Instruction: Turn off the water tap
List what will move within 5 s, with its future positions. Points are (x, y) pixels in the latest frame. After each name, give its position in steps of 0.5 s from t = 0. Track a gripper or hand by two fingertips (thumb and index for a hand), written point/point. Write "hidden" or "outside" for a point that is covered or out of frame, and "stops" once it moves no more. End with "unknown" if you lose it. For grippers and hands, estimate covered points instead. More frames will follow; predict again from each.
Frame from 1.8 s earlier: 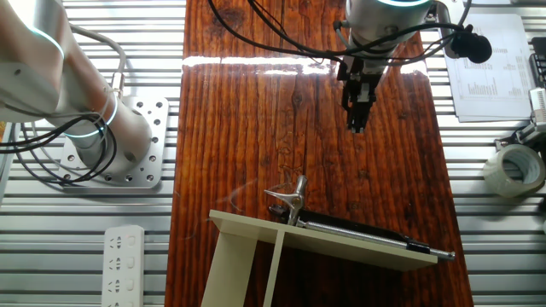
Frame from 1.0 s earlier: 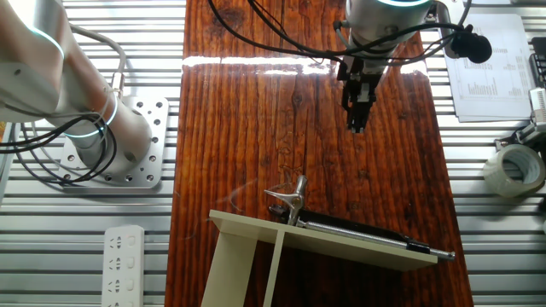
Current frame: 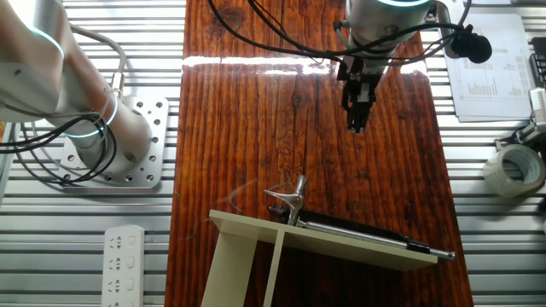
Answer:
black robot gripper: (357, 131)/(354, 128) (354, 125)/(352, 122) (352, 119)/(349, 115) (352, 114)/(344, 113) (353, 124)/(338, 122) (343, 137)/(324, 133) (334, 144)/(314, 138) (325, 149)/(303, 142) (320, 151)/(296, 145) (307, 156)/(287, 149) (296, 165)/(276, 157)

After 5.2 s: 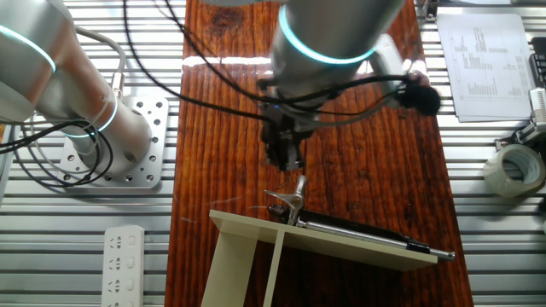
black robot gripper: (293, 169)/(273, 160) (295, 162)/(276, 155) (293, 154)/(269, 147) (298, 157)/(269, 152) (305, 163)/(272, 159) (305, 165)/(271, 163) (305, 167)/(271, 164) (294, 175)/(270, 169) (281, 194)/(268, 184) (277, 212)/(266, 201) (278, 217)/(267, 206)

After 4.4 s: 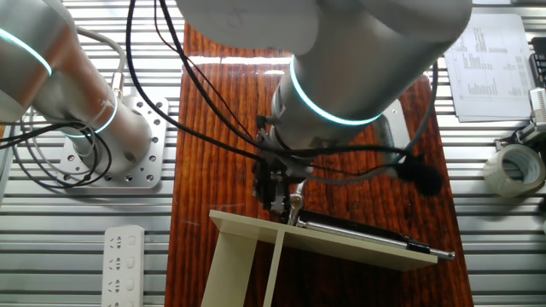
black robot gripper: (277, 211)/(265, 200) (278, 216)/(267, 205) (278, 220)/(268, 210) (279, 222)/(269, 211) (283, 222)/(273, 212) (286, 223)/(276, 212) (289, 224)/(278, 213) (291, 223)/(280, 212) stops

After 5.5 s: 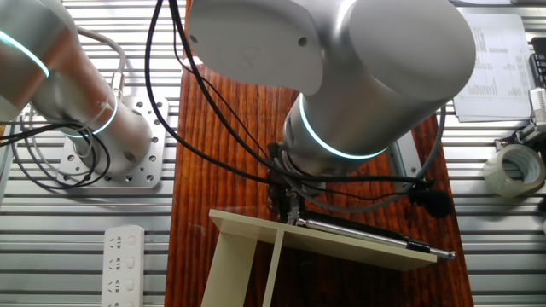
black robot gripper: (293, 220)/(281, 210) (293, 220)/(281, 210) (293, 218)/(281, 209) (291, 217)/(279, 207) (288, 212)/(276, 204) (280, 209)/(272, 201) (275, 212)/(269, 203) (273, 209)/(269, 200) (263, 212)/(260, 203) stops
human hand with wristwatch: outside outside outside outside outside (454, 217)/(469, 267) (435, 226)/(445, 265) (420, 232)/(428, 268) (415, 237)/(419, 271) stops

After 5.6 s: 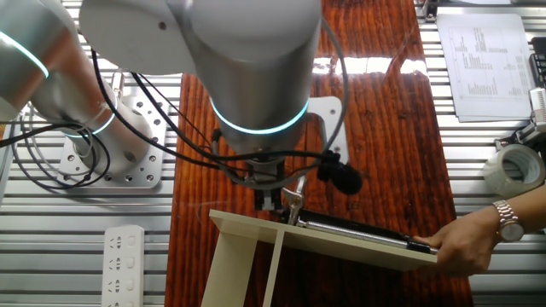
black robot gripper: (268, 209)/(267, 200) (274, 200)/(273, 192) (277, 199)/(276, 190) (280, 195)/(279, 187) (275, 193)/(275, 186) (258, 193)/(260, 185) (271, 191)/(272, 183) (278, 192)/(278, 183) (283, 193)/(283, 185) (288, 195)/(287, 186) (293, 196)/(292, 188)

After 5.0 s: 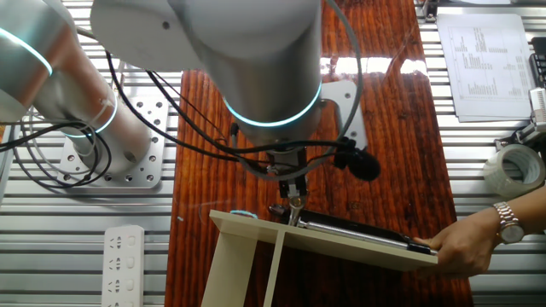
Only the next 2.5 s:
black robot gripper: (293, 196)/(292, 188) (291, 191)/(289, 183) (287, 185)/(287, 178) (282, 175)/(282, 168) (291, 172)/(290, 165) (287, 175)/(286, 168)
human hand with wristwatch: (415, 239)/(416, 272) (415, 236)/(424, 279) (427, 225)/(439, 270) (486, 179)/(479, 197) outside outside

